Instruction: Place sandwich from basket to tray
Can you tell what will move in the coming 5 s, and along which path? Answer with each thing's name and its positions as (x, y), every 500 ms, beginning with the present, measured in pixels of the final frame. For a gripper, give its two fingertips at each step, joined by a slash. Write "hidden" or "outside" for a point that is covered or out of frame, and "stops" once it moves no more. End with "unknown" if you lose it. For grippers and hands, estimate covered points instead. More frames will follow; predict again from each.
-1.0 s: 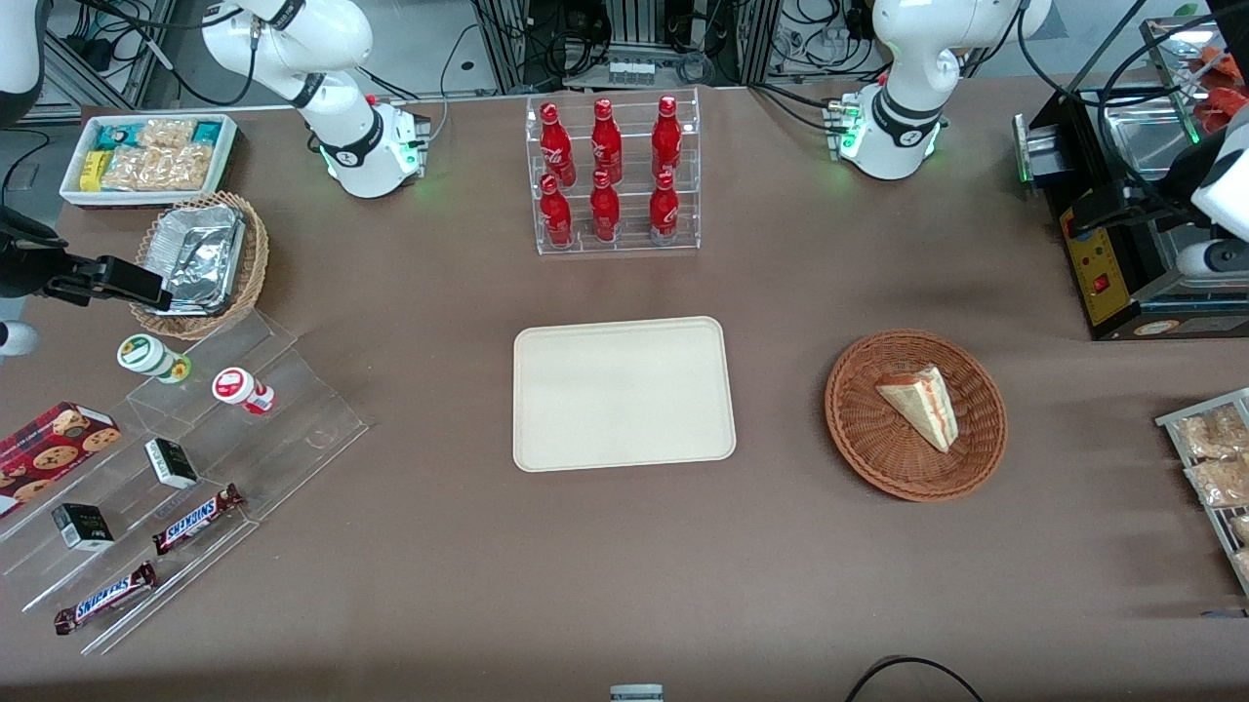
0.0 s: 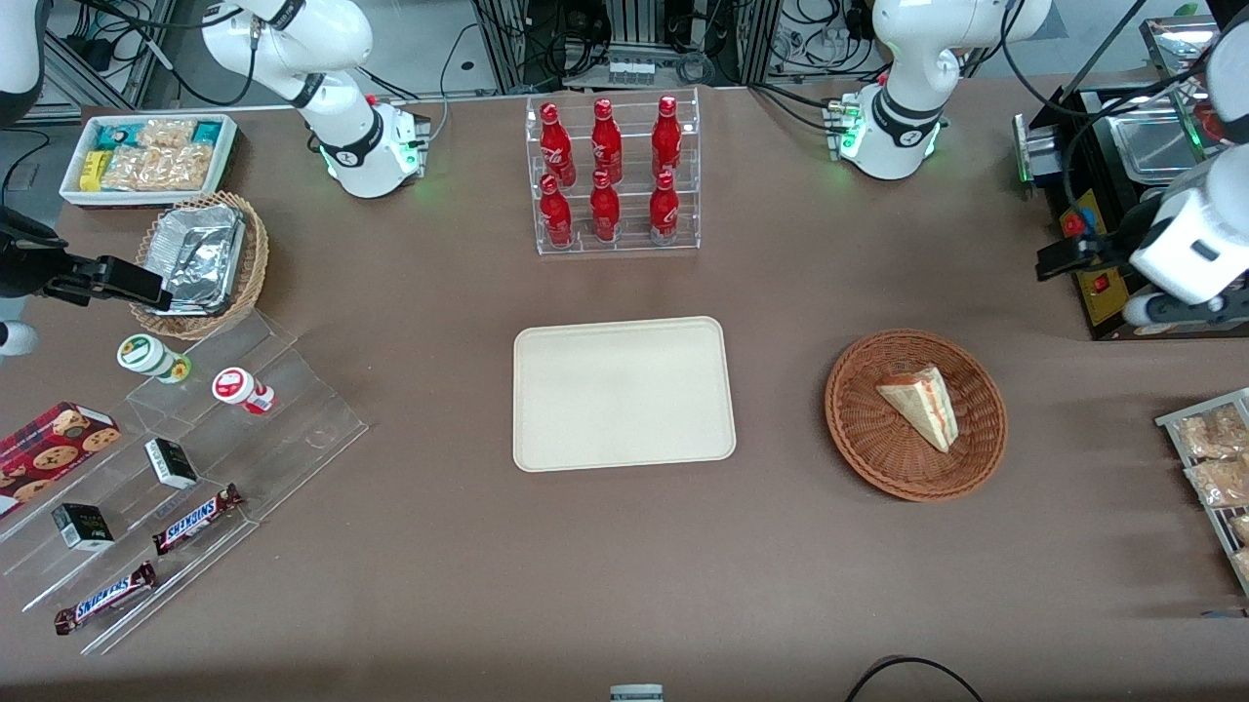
triangular sandwich: (921, 404) (921, 404) (921, 404) (921, 404) (921, 404) (921, 404) (921, 403) (920, 400) (865, 393) (753, 392) (674, 400)
gripper: (1043, 272)/(1117, 266) (978, 316)/(1042, 313) (955, 339)/(1011, 321) (924, 369)/(970, 342) (917, 385)/(959, 357) (910, 397)/(948, 367) (906, 400)/(939, 372) (915, 388)/(929, 377) (872, 374)/(880, 371) (751, 355)/(760, 354) (663, 372)/(672, 370)

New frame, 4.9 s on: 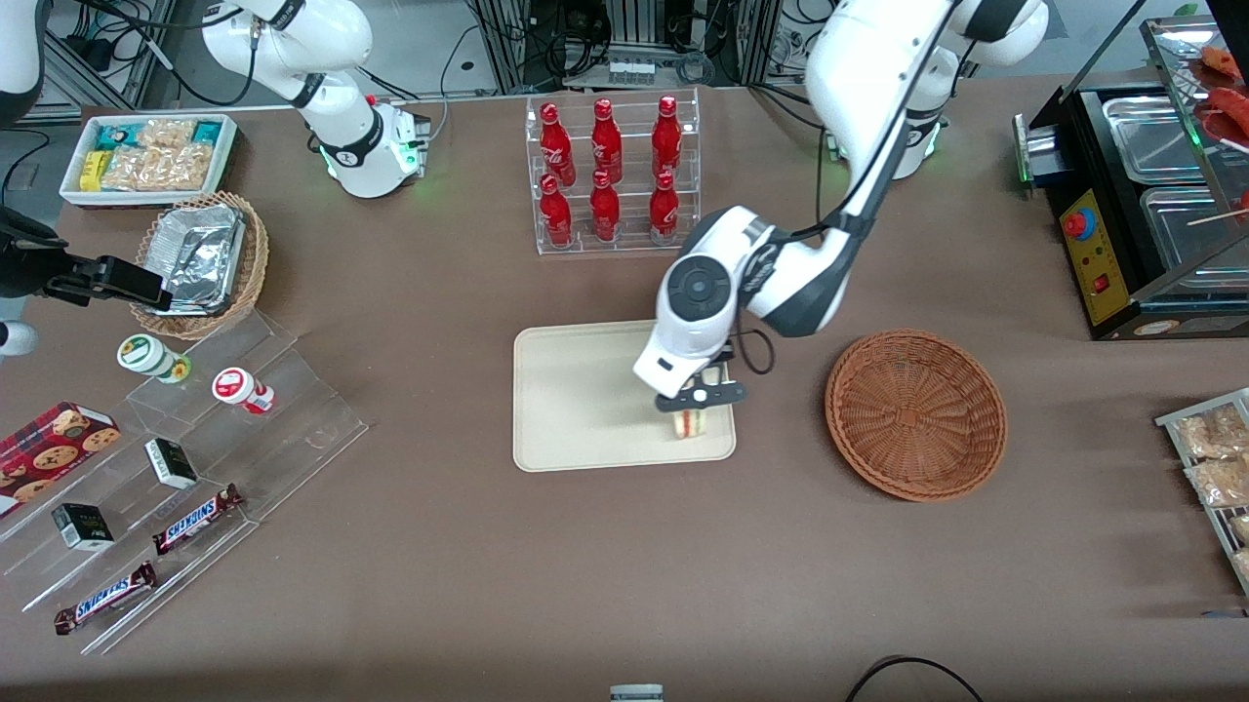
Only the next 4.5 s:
triangular sandwich: (685, 400) (636, 400) (627, 398) stops
gripper: (681, 371)/(691, 369) (629, 374)/(638, 372) (624, 375)/(632, 373) (609, 378)/(638, 371) (592, 371)/(647, 360) (638, 359)/(697, 345) (743, 372)/(806, 361) (842, 360)/(908, 356) (950, 318)/(1020, 318) (1001, 273)/(1076, 274)

